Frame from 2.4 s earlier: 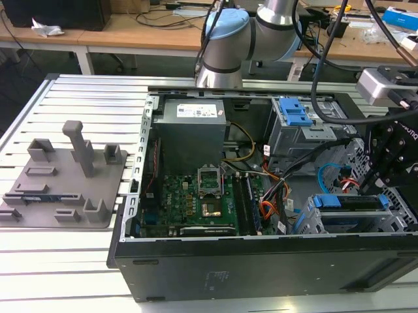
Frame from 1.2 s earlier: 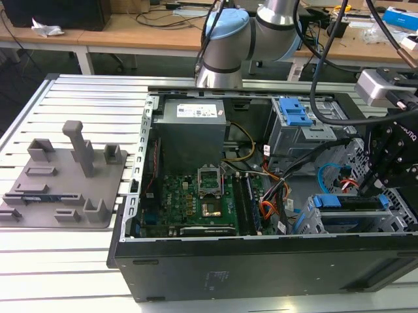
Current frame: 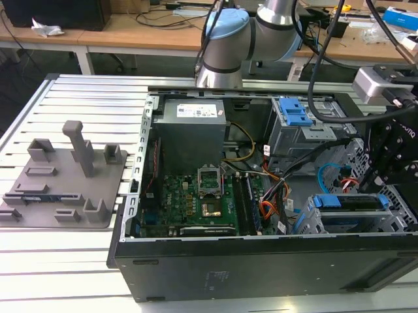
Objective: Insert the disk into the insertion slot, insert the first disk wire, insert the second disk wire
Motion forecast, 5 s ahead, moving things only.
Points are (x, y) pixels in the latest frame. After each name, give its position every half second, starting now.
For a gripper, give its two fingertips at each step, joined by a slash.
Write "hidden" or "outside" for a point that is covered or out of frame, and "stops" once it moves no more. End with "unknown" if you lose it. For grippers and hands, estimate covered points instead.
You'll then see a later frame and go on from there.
gripper: (366, 184)/(368, 187) (365, 181)/(367, 185) (366, 183)/(368, 187) (366, 185)/(368, 189) (366, 186)/(368, 190) (366, 187)/(368, 190) (365, 188)/(367, 191) (364, 189)/(366, 192) (365, 189)/(367, 193) (364, 190)/(366, 194) (362, 192)/(364, 195)

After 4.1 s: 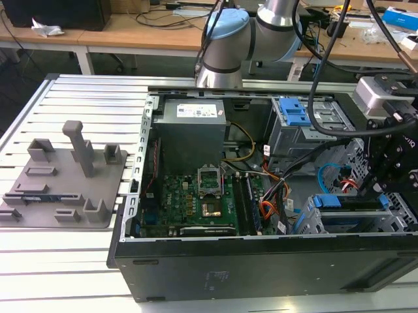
gripper: (364, 189)/(366, 193) (364, 190)/(366, 194) (362, 192)/(364, 196) (364, 183)/(370, 194) (369, 167)/(381, 187) (368, 164)/(383, 187) (368, 164)/(383, 187) (368, 164)/(383, 187) (368, 163)/(383, 187) (364, 162)/(380, 184) (360, 159)/(376, 179)

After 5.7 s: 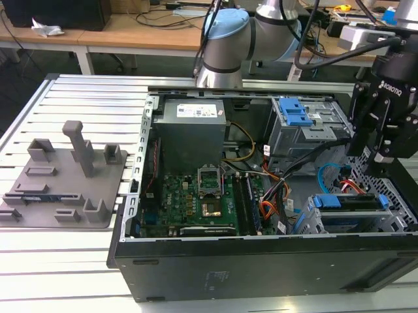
gripper: (352, 154)/(367, 171) (350, 156)/(366, 174) (354, 158)/(371, 175) (347, 159)/(364, 176) (343, 160)/(360, 176) (342, 160)/(359, 176) (339, 163)/(355, 178) (339, 165)/(352, 177) (338, 164)/(351, 176) (340, 165)/(347, 172) (340, 164)/(347, 171)

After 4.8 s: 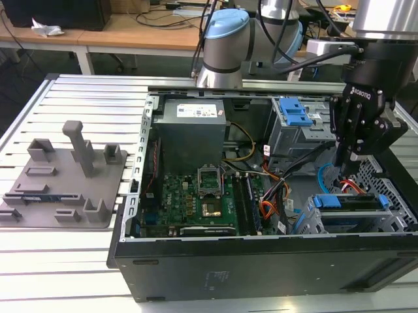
gripper: (340, 164)/(347, 171) (340, 164)/(347, 171) (340, 165)/(346, 171) (342, 167)/(345, 169) (348, 167)/(351, 170) (350, 172)/(352, 175) (348, 171)/(350, 174) (347, 171)/(349, 174) (349, 175)/(351, 178) stops

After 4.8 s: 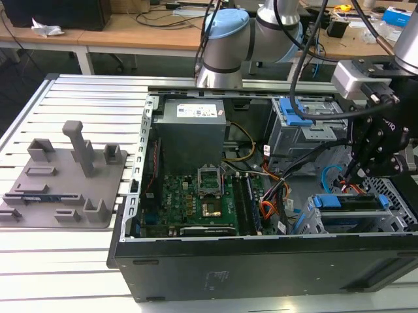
gripper: (349, 176)/(351, 179) (351, 178)/(353, 182) (352, 181)/(354, 184) (354, 183)/(355, 186) (354, 183)/(355, 186) (354, 183)/(355, 186) (354, 183)/(356, 187) stops

